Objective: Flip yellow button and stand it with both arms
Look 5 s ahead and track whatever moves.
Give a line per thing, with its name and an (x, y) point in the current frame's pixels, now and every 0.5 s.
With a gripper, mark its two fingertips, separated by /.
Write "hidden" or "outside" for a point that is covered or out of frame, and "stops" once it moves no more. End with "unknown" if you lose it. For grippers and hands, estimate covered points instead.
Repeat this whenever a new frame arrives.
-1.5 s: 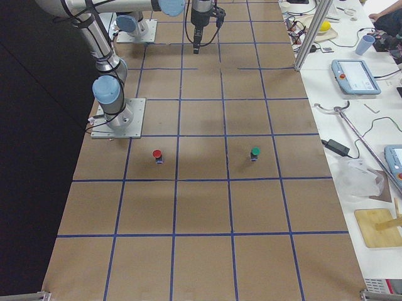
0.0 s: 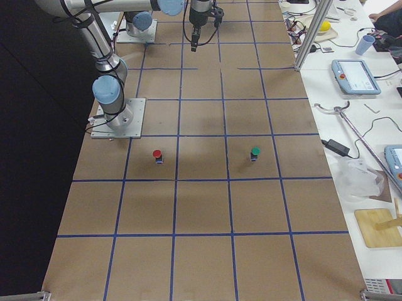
black robot gripper: (193, 51)/(193, 48) (192, 51)/(191, 48) (190, 51)/(189, 48) (189, 49)/(188, 46) (192, 42)/(190, 39) (194, 34)/(192, 31) (197, 24)/(195, 21) (199, 17)/(197, 13) outside outside outside

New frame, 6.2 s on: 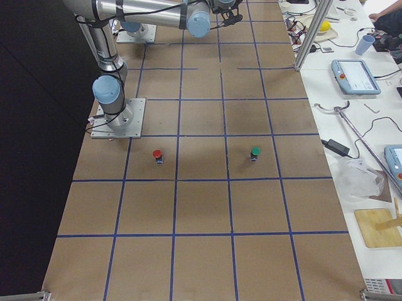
yellow push button: hidden hidden hidden hidden (220, 73) (219, 91) (217, 118) (213, 129) (211, 138) (209, 144) (207, 150)
black robot gripper: outside outside (223, 27)/(220, 24) (224, 42)/(221, 39) (225, 64)/(222, 62) (223, 90)/(220, 88) (219, 116)/(216, 115) (216, 129)/(212, 127) (213, 138)/(210, 135) (211, 145)/(208, 141) (210, 152)/(207, 147)

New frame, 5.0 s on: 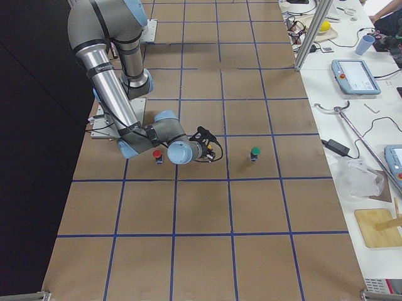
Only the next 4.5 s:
black robot gripper: (210, 152)/(207, 147) (209, 144)/(206, 139) (208, 136)/(206, 132) (207, 127)/(205, 124) (206, 108)/(204, 106) (205, 83)/(204, 80) (203, 57)/(203, 54) stops

